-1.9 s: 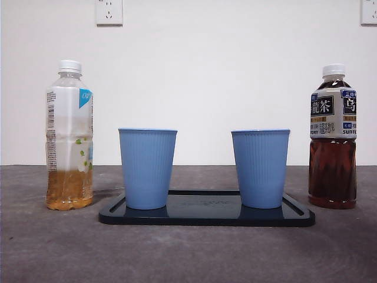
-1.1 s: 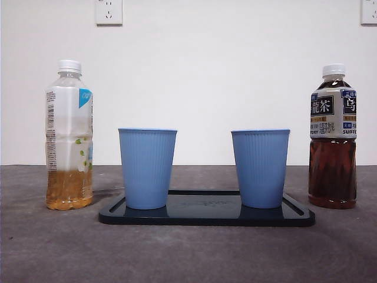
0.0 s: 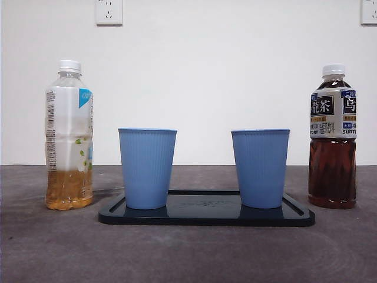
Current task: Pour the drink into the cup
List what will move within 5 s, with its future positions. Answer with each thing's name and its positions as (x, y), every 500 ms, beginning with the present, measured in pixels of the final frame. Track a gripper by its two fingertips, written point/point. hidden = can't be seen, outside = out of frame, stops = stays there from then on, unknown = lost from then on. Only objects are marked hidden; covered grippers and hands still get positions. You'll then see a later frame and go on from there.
dark oolong tea bottle: (333, 140) (333, 140) (333, 140) (333, 140) (333, 140) (335, 139) (348, 117) (355, 74) (356, 66) (344, 77) (342, 82)
right gripper: outside outside (361, 70)/(376, 84) (330, 111)/(374, 125) (311, 135)/(359, 146) (315, 136)/(345, 143) (331, 116)/(359, 120) (351, 86)/(369, 81) (360, 82)/(373, 70) (350, 93)/(361, 77) (348, 97)/(359, 81)

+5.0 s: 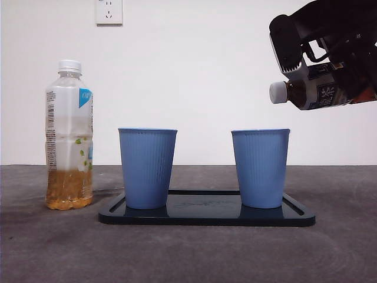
dark oolong tea bottle: (342, 83) (333, 66) (331, 65) (327, 106) (325, 134) (331, 141) (336, 140) stops
left gripper: outside outside outside outside outside outside outside (53, 104)/(5, 124) (77, 127)/(30, 141) (89, 143)/(52, 150) (83, 141)/(56, 145)
right gripper: (349, 98)/(359, 82) (322, 69)/(344, 63) (312, 64)/(341, 62) (308, 103)/(337, 103) (305, 130)/(335, 131) (303, 136)/(343, 136) (317, 135)/(367, 136) (346, 83)/(376, 92) (356, 21)/(376, 32) outside outside

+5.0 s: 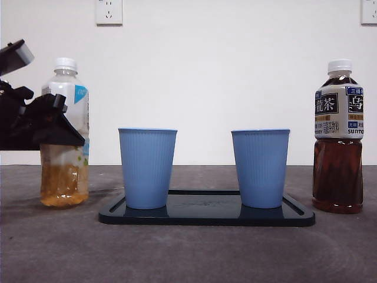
white-label bottle of amber drink: (65, 136) (47, 99) (36, 62) (46, 77) (50, 83) (50, 83) (64, 70) (72, 77) (77, 111) (80, 133) (76, 138)
left gripper: (84, 143)/(57, 147) (59, 112)/(35, 108) (34, 80)/(20, 69) (40, 94)/(29, 79) (42, 99)/(32, 83) (42, 100)/(32, 83) (70, 83)/(50, 72) (88, 86)/(62, 87) (95, 118)/(67, 122) (97, 140)/(69, 143) (99, 151)/(61, 155)

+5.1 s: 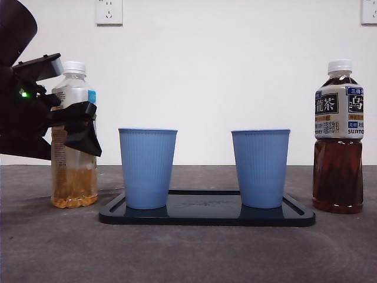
left gripper: (100, 154)/(57, 157) (84, 128)/(32, 137) (49, 75)/(2, 93) outside outside outside outside outside outside outside outside

